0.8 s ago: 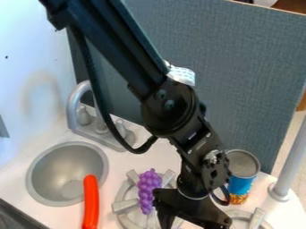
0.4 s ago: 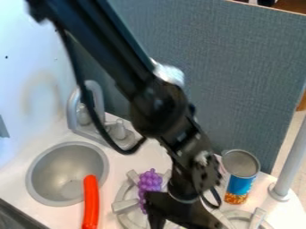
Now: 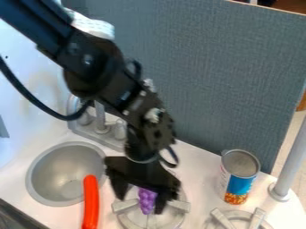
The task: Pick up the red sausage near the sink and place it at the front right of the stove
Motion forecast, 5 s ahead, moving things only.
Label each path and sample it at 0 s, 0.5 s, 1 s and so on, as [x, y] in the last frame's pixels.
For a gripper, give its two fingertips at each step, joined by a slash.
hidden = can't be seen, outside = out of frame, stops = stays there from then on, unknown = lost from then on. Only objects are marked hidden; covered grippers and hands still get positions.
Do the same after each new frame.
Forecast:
red sausage: [91, 204] [91, 204] [91, 204] [85, 206] [81, 210] [110, 199] [159, 195] [204, 213] [225, 223] [239, 227] [247, 227]
black robot gripper: [120, 199]/[158, 214] [101, 203]/[136, 211] [81, 206]/[115, 209] [69, 208]/[101, 208] [68, 211]/[94, 210] [101, 197]/[122, 199] [153, 189]/[173, 196] [200, 208]/[218, 219] [215, 222]/[232, 226] [229, 226]/[246, 227] [239, 226]/[256, 227]

